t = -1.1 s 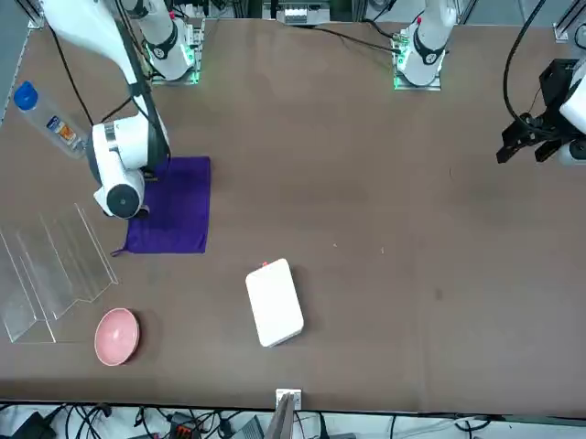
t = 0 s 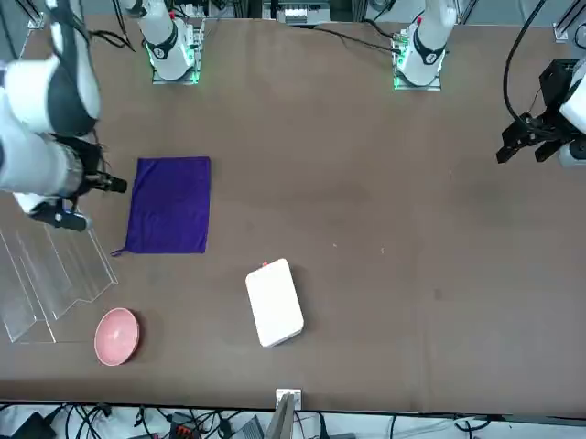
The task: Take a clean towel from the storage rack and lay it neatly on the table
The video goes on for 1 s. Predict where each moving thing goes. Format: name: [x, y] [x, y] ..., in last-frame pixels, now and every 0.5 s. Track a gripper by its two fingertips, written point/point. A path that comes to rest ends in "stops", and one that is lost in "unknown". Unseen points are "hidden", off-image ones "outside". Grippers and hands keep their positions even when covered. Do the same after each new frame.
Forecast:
left gripper: [126, 184]/[124, 190] [93, 170]/[91, 176] [79, 146]/[41, 148]

